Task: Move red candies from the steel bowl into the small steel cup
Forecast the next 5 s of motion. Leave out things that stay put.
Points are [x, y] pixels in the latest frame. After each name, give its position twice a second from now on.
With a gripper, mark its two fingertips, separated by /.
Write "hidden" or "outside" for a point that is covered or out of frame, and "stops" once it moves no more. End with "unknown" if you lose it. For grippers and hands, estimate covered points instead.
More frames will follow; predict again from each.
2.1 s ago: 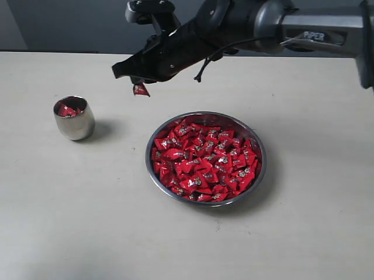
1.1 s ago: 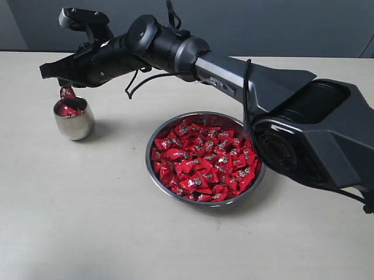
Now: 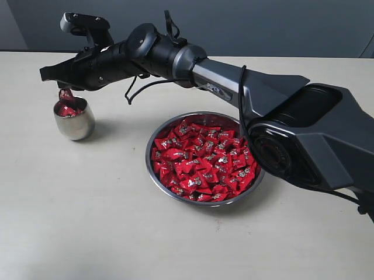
red wrapped candy: [66, 95] [72, 104] stops
robot's right gripper: [57, 82]/[57, 82] [47, 84]/[66, 84] [88, 79]/[88, 79] [119, 43]/[119, 43] [212, 69]/[212, 69] [230, 116]/[230, 116] [216, 134]/[217, 134] [214, 163]/[214, 163] [208, 168]/[208, 168] [209, 170]/[209, 170] [211, 174]/[211, 174]

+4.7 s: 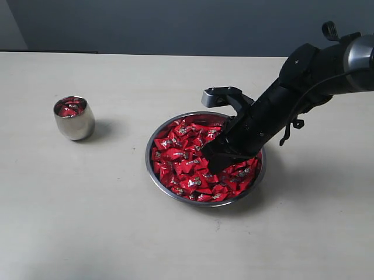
robot's right gripper: [209, 172]/[209, 172] [207, 176]/[216, 173] [205, 175]/[221, 170] [197, 172]/[213, 168] [195, 182]/[212, 179] [199, 181]/[201, 181] [201, 172]/[202, 172] [204, 168]/[204, 168] [199, 169]/[209, 167] [198, 169]/[209, 166] [206, 161]/[206, 161]

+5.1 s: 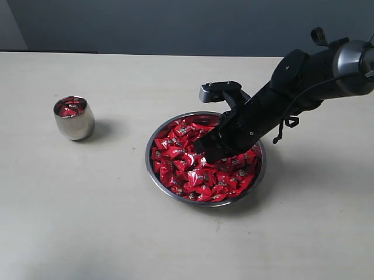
red wrapped candy: [205, 162] [219, 111] hidden hidden [72, 85] [60, 97] hidden hidden [70, 105] stops
robot's right gripper: [206, 160]/[206, 160] [219, 105]/[219, 104] [175, 82]/[176, 81] [111, 67]/[111, 67] [72, 80]/[72, 80] [61, 98]/[61, 98] [62, 97]/[62, 97] [63, 103]/[64, 103] [56, 101]/[75, 94] [70, 71]/[70, 71] [101, 61]/[101, 61]

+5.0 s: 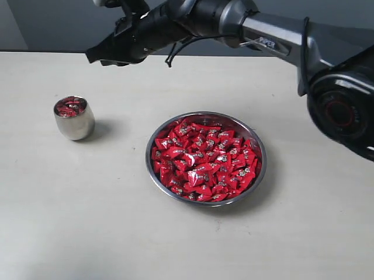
robot's right gripper: [101, 61]/[101, 61] [196, 86]/[196, 86] [233, 122]/[233, 122] [197, 139]/[197, 139] [198, 129]/[198, 129] [196, 144]/[201, 142] [193, 142]/[207, 140] [194, 147]/[209, 145] [189, 140]/[204, 140] [186, 149]/[201, 148] [188, 152]/[203, 150]

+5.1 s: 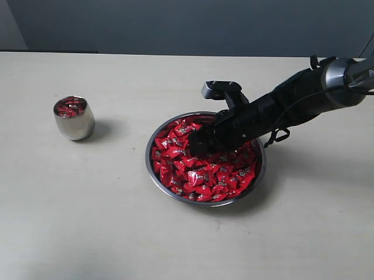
red wrapped candy: hidden hidden hidden hidden hidden hidden hidden [139, 70] [77, 79] [70, 93] [66, 94]
robot's right gripper: [188, 152]/[203, 150] [185, 150]/[200, 147] [188, 155]/[201, 152] [192, 154]/[198, 153] [191, 148]/[198, 146] [194, 123]/[200, 121] [188, 91]/[195, 90] [112, 68]/[119, 66] [71, 90]/[78, 87] [67, 97]/[74, 94] [63, 98]/[70, 94]

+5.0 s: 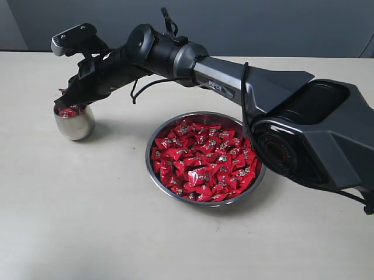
red wrapped candy: [66, 94] [63, 93] [64, 98] [68, 107] stops
robot's right gripper: [63, 98]/[70, 94] [59, 97]/[66, 94] [58, 98]/[65, 94] [53, 102]/[71, 92] [58, 78]/[58, 78] [89, 60]/[89, 60] [129, 57]/[129, 57] [210, 93]/[210, 93] [222, 123]/[222, 123] [215, 152]/[215, 152] [209, 165]/[217, 157]

